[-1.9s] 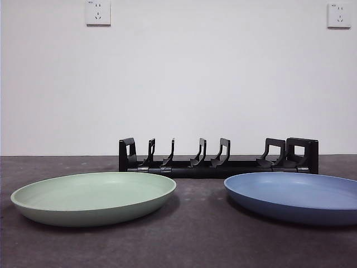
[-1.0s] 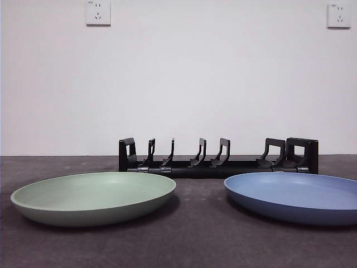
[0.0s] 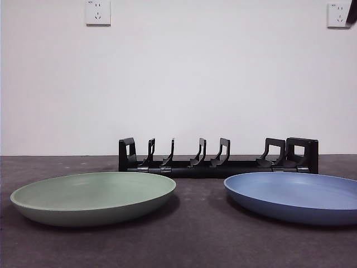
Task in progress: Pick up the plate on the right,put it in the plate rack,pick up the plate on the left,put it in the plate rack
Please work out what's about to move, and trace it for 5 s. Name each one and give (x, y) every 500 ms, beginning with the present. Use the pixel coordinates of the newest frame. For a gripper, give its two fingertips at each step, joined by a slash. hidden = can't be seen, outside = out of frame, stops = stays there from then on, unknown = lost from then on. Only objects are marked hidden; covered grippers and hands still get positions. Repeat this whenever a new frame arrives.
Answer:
blue plate: (305, 198) (305, 198) (305, 198) (305, 198) (292, 165) (271, 108) (246, 50) (242, 35) (236, 36) (230, 36) (210, 43)
left gripper: outside outside outside outside outside (178, 30)/(193, 5) (181, 58)/(198, 18) (184, 49)/(192, 17) (192, 43)/(193, 27) (197, 39)/(197, 24) (204, 31)/(203, 21)
right gripper: (349, 25)/(356, 31) (335, 116)/(356, 120) (334, 165)/(356, 168) (341, 189)/(356, 191) (343, 160)/(354, 161) (333, 104)/(342, 109) (309, 51)/(315, 63) (301, 48)/(303, 60) (296, 46)/(298, 58) (290, 29)/(295, 51) (279, 8)/(292, 33)

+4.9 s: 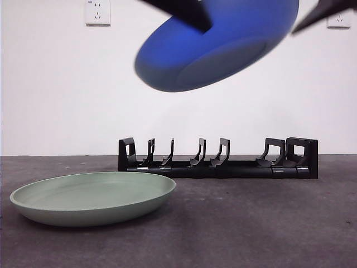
blue plate: (218, 38) (191, 55) (170, 76) (165, 107) (159, 124) (156, 126) stops
black plate rack: (218, 161) (218, 161) (218, 161) (217, 161) (210, 161) (205, 161) stops
left gripper: (208, 29)/(207, 18) (192, 34)/(192, 28) (179, 46)/(179, 44) (175, 82)/(176, 79) (169, 103)/(173, 100) (160, 99)/(176, 93) (145, 55)/(163, 46) outside outside outside outside
right gripper: (279, 8)/(292, 33) outside outside outside outside outside outside (195, 97)/(226, 115) (175, 137)/(207, 153) (158, 171)/(189, 183) (161, 181)/(184, 190)

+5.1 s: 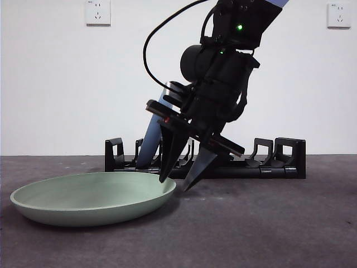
green plate: (93, 199) (93, 199) (99, 186) (126, 117) (156, 36) (159, 39) (162, 45) (203, 30) (223, 50) (222, 74) (208, 101)
left gripper: outside outside outside outside (123, 51)/(131, 23) (131, 51)/(132, 28) (143, 44)/(142, 27) outside (237, 15)/(238, 11) (239, 49)/(241, 46) (224, 80)/(226, 77)
right gripper: (161, 182)/(184, 191) (164, 187)/(177, 192) (170, 177)/(177, 178) (194, 116)/(199, 118) (222, 47)/(224, 54) (226, 46)/(228, 53) (223, 39)/(232, 53) outside outside outside outside

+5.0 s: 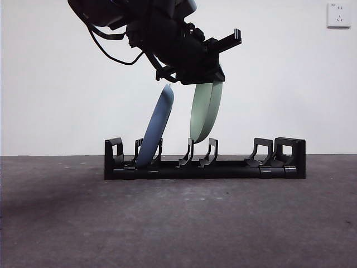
green plate: (207, 102) (208, 120) (208, 126) stops
left gripper: (223, 82)/(225, 79) (224, 100)/(226, 98) (224, 109)/(226, 106) (216, 115)/(230, 112) (214, 102)/(230, 99) outside outside outside outside outside outside

